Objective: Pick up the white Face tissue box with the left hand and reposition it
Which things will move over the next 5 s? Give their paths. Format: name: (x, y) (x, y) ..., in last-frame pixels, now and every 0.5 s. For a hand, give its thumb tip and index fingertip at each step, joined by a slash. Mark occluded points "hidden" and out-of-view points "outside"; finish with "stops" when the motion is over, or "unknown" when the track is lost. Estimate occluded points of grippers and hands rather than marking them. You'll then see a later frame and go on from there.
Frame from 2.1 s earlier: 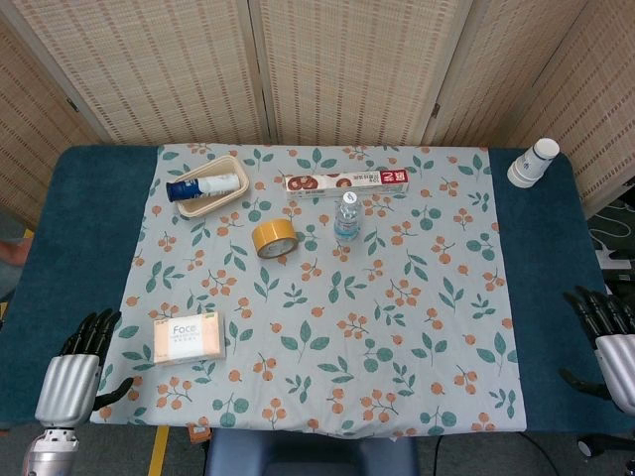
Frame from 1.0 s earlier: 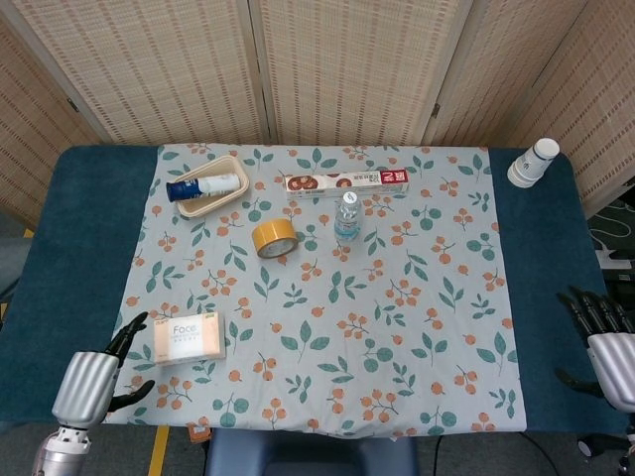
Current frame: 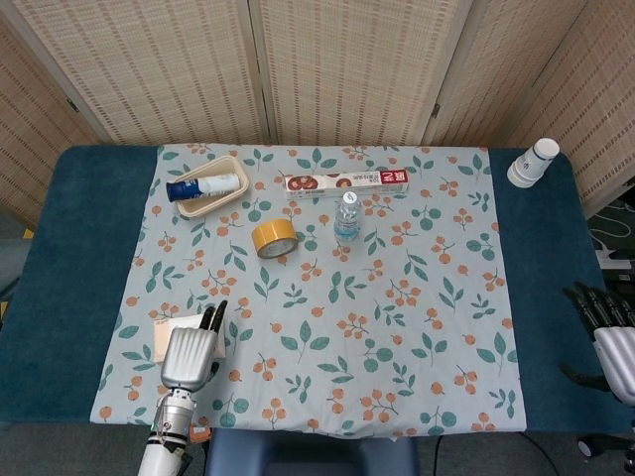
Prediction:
white Face tissue box: (189, 338) (189, 338) (191, 337) (193, 335) (226, 306) (228, 288) (220, 285) (219, 290) (219, 296) stops
left robot hand: (217, 364)/(225, 300) (213, 364)/(224, 301) (211, 361)/(220, 302) (211, 359)/(218, 305) (242, 329)/(237, 282) (236, 307)/(214, 265) (226, 299)/(198, 263) (224, 302)/(197, 268) (224, 307)/(198, 275) (227, 316)/(201, 267) (206, 318)/(175, 264)
right robot hand: (560, 365)/(563, 289) (561, 365)/(564, 289) (561, 364)/(565, 288) (561, 362)/(565, 287) (560, 361)/(563, 287) (557, 361)/(559, 287) (555, 362)/(557, 287) (553, 364)/(553, 289) stops

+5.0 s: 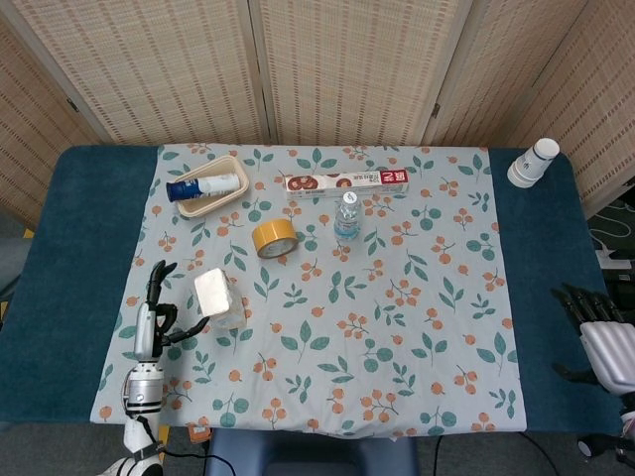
white Face tissue box: (220, 299) (220, 299) (220, 299) (220, 299) (220, 299) (220, 299) (220, 299) (217, 298) (230, 287) (250, 286) (257, 300)
left robot hand: (208, 317)/(177, 264) (180, 327)/(145, 264) (185, 343)/(186, 274) (201, 339)/(210, 270) (224, 329)/(235, 259) (221, 324)/(233, 257) (218, 321)/(229, 254) (211, 318)/(219, 262) (221, 309)/(226, 255) (238, 309)/(232, 259) (243, 324)/(230, 278)

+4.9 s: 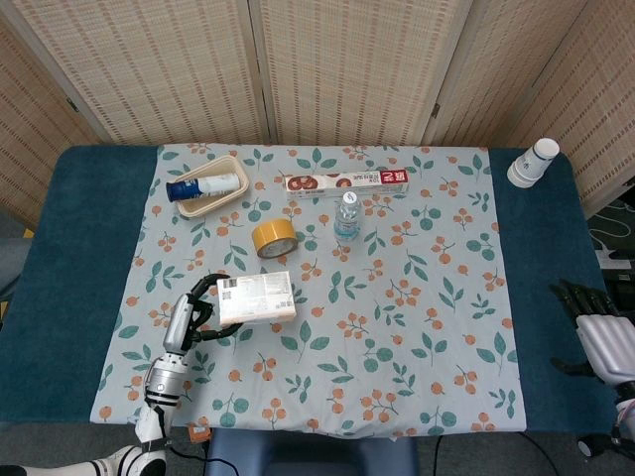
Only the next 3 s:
white Face tissue box: (256, 298) (264, 307) (269, 308) (264, 304) (262, 307) stops
left robot hand: (242, 322)/(229, 277) (250, 330)/(238, 286) (255, 330)/(244, 287) (251, 326)/(239, 283) (251, 330)/(239, 287) (247, 325)/(233, 276) (215, 332)/(193, 275)

